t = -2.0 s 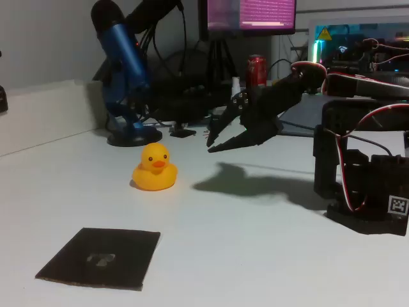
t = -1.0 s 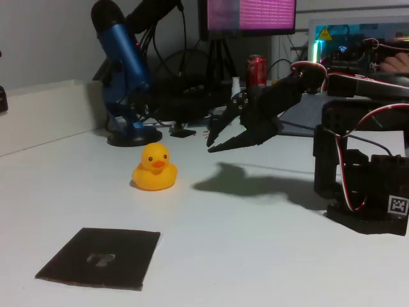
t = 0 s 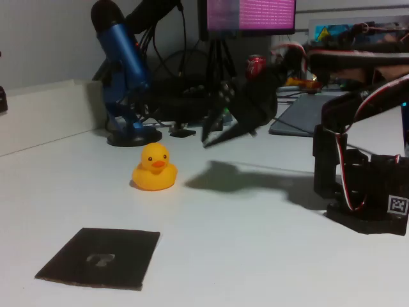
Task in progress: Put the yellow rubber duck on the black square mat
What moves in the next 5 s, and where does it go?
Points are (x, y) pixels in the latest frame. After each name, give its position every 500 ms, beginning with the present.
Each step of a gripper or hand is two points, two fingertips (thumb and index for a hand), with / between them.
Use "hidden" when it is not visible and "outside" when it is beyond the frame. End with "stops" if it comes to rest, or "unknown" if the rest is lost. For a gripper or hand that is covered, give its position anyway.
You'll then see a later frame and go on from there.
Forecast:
human hand on the left: (342, 68)/(331, 74) (324, 55)/(315, 60) (306, 42)/(299, 46) (299, 37)/(292, 40) (305, 44)/(299, 48) (305, 51)/(300, 51) (303, 56)/(294, 51) (299, 60)/(288, 54) (294, 65)/(282, 58) (293, 68)/(281, 62) (292, 71)/(281, 65)
human hand on the right: (403, 40)/(385, 38) (399, 31)/(380, 36) (396, 22)/(375, 34) (393, 16)/(371, 34) (391, 16)/(369, 36) (390, 17)/(368, 36) (388, 21)/(366, 36) (384, 22)/(365, 36) (379, 22)/(363, 36) (376, 22)/(361, 36) (375, 23)/(360, 37)
gripper: (204, 147)/(204, 147) (159, 86)/(159, 86) (131, 50)/(131, 50) (144, 80)/(144, 80) (168, 111)/(168, 111) (186, 124)/(186, 124) (185, 125)/(182, 123) (180, 148)/(155, 138) (168, 147)/(143, 136) (172, 160)/(147, 151) (172, 157)/(148, 148)

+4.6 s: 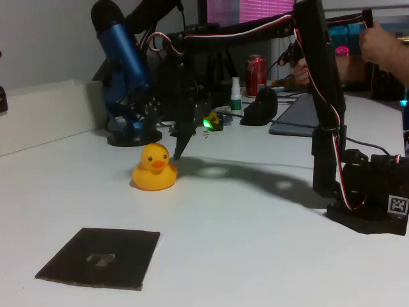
yellow rubber duck: (155, 169) (155, 169) (155, 169) (155, 169) (155, 169) (155, 169) (157, 169) (160, 170) (149, 150) (134, 125) (117, 160)
human hand on the left: (293, 69)/(281, 63) (292, 72)/(281, 65) (292, 74)/(281, 67) (293, 76)/(282, 69) (292, 76)/(282, 69) (290, 77)/(282, 69) (290, 76)/(283, 68) (292, 73)/(285, 67) (296, 61)/(288, 55) (301, 46)/(291, 41) (303, 54)/(295, 50)
human hand on the right: (376, 22)/(361, 36) (375, 23)/(360, 37) (374, 24)/(359, 38) (374, 25)/(359, 38) (374, 25)/(359, 38) (374, 25)/(360, 38) (375, 26)/(360, 39) (376, 27)/(361, 39) (371, 48)/(361, 59) (364, 75)/(361, 84) (363, 80)/(361, 90)
gripper: (172, 161)/(147, 152) (171, 157)/(148, 148) (176, 169)/(152, 161) (176, 169)/(152, 161) (176, 169)/(152, 161) (175, 169)/(150, 162) (175, 170)/(155, 163) (175, 169)/(159, 164) (174, 166)/(161, 162) (153, 114)/(140, 105) (122, 144)/(102, 135)

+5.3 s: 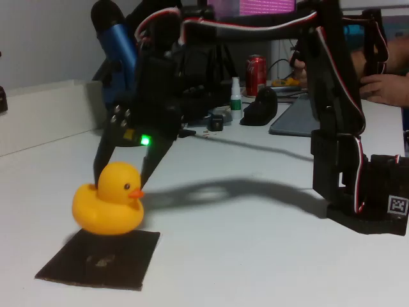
yellow rubber duck: (109, 200) (100, 228) (100, 228) (107, 231) (108, 234) (111, 234) stops
human hand on the left: (300, 63)/(295, 63) (304, 74)/(295, 74) (304, 74)/(295, 74) (304, 74)/(295, 74) (305, 72)/(296, 72) (308, 65)/(300, 65) (315, 39)/(309, 34) (316, 26)/(307, 25) (323, 19)/(314, 9) (325, 46)/(318, 37) (327, 71)/(320, 69)
human hand on the right: (361, 80)/(360, 90) (361, 80)/(358, 91) (361, 79)/(358, 90) (361, 78)/(358, 90) (360, 77)/(358, 90) (360, 76)/(359, 90) (363, 76)/(361, 90) (363, 76)/(362, 90) (369, 77)/(366, 89) (363, 78)/(360, 89) (360, 79)/(357, 90)
gripper: (122, 195)/(100, 191) (111, 221)/(89, 218) (112, 222)/(90, 219) (121, 222)/(91, 220) (128, 221)/(92, 220) (139, 219)/(102, 221) (147, 130)/(110, 120) (152, 101)/(121, 88) (192, 56)/(171, 38) (209, 78)/(193, 56) (216, 140)/(200, 120)

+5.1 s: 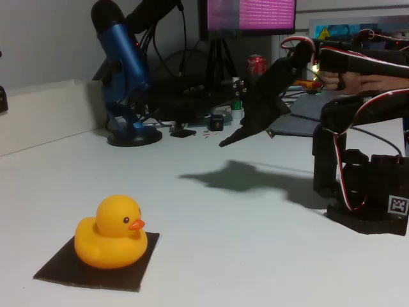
human hand on the left: (328, 74)/(320, 73) (332, 83)/(325, 83) (332, 85)/(326, 86) stops
gripper: (217, 143)/(201, 123) (223, 155)/(219, 150) (225, 167)/(221, 163) stops

